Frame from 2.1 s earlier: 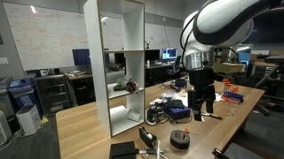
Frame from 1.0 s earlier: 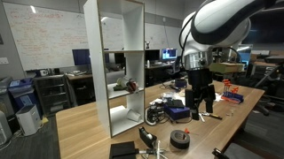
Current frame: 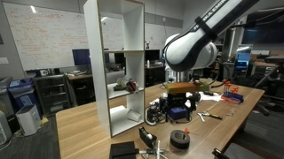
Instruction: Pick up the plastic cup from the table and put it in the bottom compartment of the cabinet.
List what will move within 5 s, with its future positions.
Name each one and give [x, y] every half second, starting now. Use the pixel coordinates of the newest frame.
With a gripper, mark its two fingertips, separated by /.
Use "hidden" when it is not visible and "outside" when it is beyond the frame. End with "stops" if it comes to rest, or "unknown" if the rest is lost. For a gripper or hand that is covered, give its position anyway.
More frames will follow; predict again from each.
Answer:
clear plastic cup: [159, 149] [159, 149] [159, 149] [159, 149] [159, 149] [160, 150] [161, 149] [161, 140] [158, 124] [156, 108] [150, 110]
gripper: [187, 120]/[167, 121] [174, 127]/[155, 127] [174, 132]/[158, 132] [174, 140]/[158, 140] [169, 149]/[154, 148] [169, 154]/[154, 153] [165, 153]/[158, 153] [164, 143]/[161, 143] [163, 117]/[160, 117] [161, 98]/[158, 98] [151, 105]/[148, 105]

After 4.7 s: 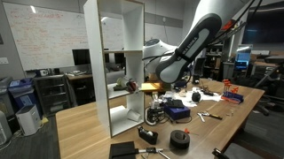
clear plastic cup: [155, 101] [144, 118] hidden hidden hidden hidden hidden hidden hidden hidden hidden
gripper: [157, 98]/[154, 98] [146, 114]/[143, 114] [140, 127]/[137, 128] [131, 121]/[128, 121] [128, 121]/[125, 122] [125, 120]/[123, 121] [125, 114]/[123, 114] [128, 113]/[126, 113] [129, 113]/[127, 113] [129, 115]/[127, 115] [129, 115]/[126, 116]

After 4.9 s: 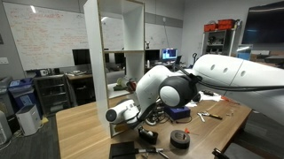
gripper: [129, 115]/[126, 115] [131, 114]/[123, 116] [132, 114]/[122, 116] [132, 115]/[122, 118] [131, 113]/[120, 116] [133, 111]/[122, 115] [139, 114]/[125, 120] [154, 111]/[139, 118] [172, 95]/[160, 102] [200, 80]/[187, 85] [205, 79]/[192, 83]

